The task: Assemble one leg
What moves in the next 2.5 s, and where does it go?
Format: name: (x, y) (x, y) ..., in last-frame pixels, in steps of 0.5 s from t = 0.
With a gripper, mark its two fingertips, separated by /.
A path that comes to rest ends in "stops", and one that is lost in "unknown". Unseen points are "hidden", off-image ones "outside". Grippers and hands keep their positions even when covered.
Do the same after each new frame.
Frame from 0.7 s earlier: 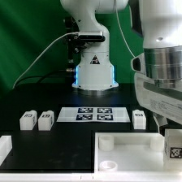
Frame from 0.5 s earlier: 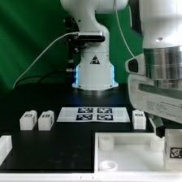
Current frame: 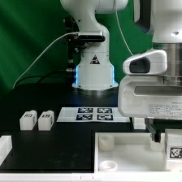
gripper: (161, 142)/outside (167, 142)/outside (165, 140)/(175, 147) (170, 138)/(167, 145) (172, 135)/(168, 148) (180, 120)/(177, 132)

